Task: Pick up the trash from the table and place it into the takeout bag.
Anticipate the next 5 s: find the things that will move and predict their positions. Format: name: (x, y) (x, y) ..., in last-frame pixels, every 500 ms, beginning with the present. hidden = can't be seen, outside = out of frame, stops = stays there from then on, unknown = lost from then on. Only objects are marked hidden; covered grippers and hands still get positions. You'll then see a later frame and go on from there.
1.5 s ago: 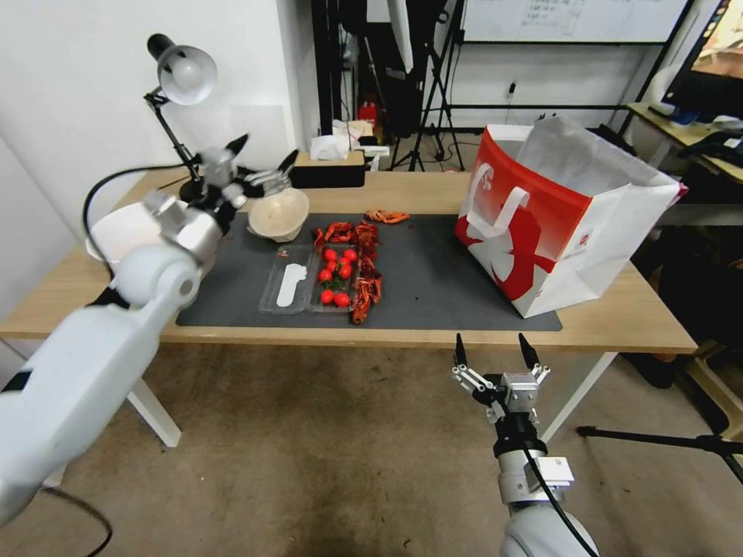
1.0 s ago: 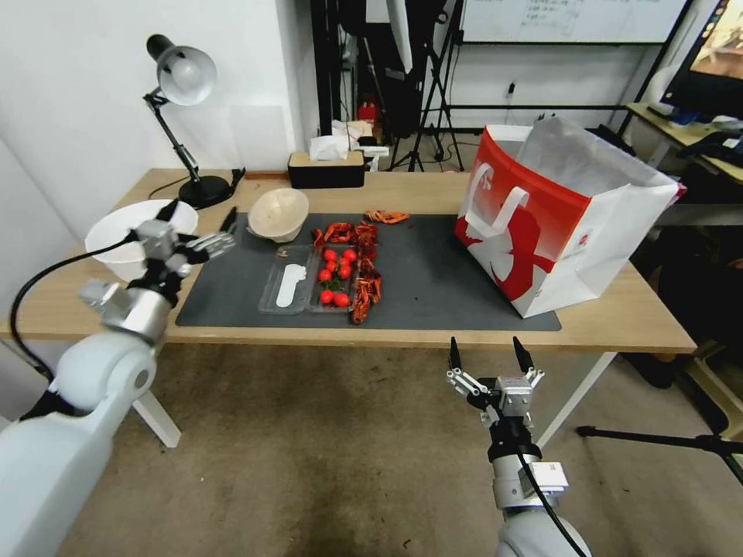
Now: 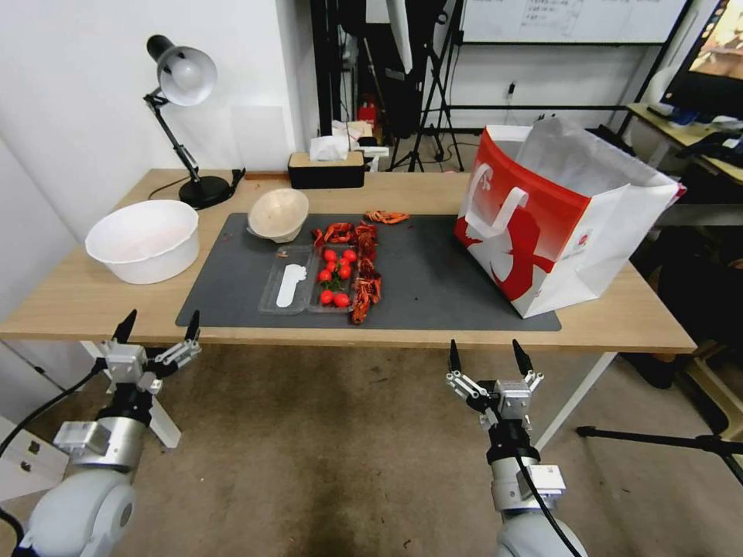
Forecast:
beige paper bowl: (279, 215) (279, 215) (279, 215) (279, 215) (279, 215) (279, 215) (279, 215) (279, 215) (287, 204) (301, 187) (353, 159)
robot's left gripper: (165, 321) (168, 336) (190, 312) (230, 264) (246, 231) (272, 240) (276, 229) (279, 230) (277, 234) (277, 234) (361, 153)

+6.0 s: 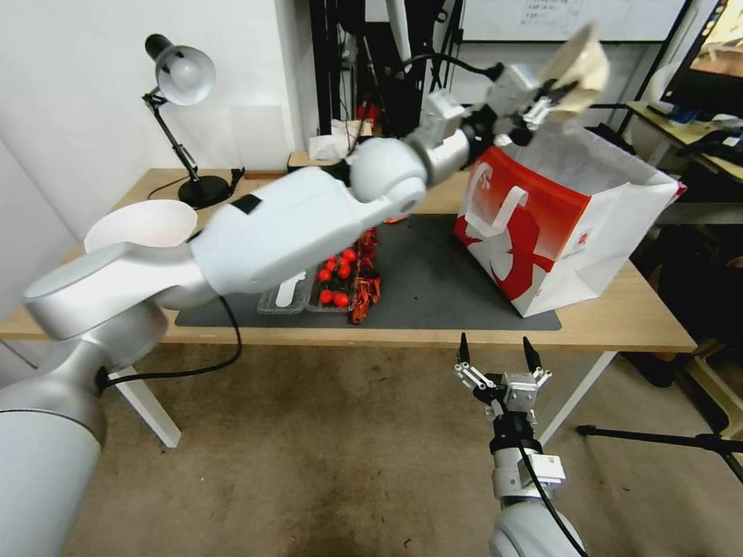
beige paper bowl: (574, 74) (593, 114) hidden hidden hidden hidden hidden hidden hidden hidden hidden
robot's left gripper: (559, 90) (595, 129) (590, 137) (550, 85) (410, 96) (307, 145) (246, 197) (206, 245) (181, 305) (182, 339) (190, 348)
robot's right gripper: (497, 344) (499, 343) (497, 342) (498, 341) (494, 342) (489, 344) (486, 346) (484, 348) (479, 350) stops

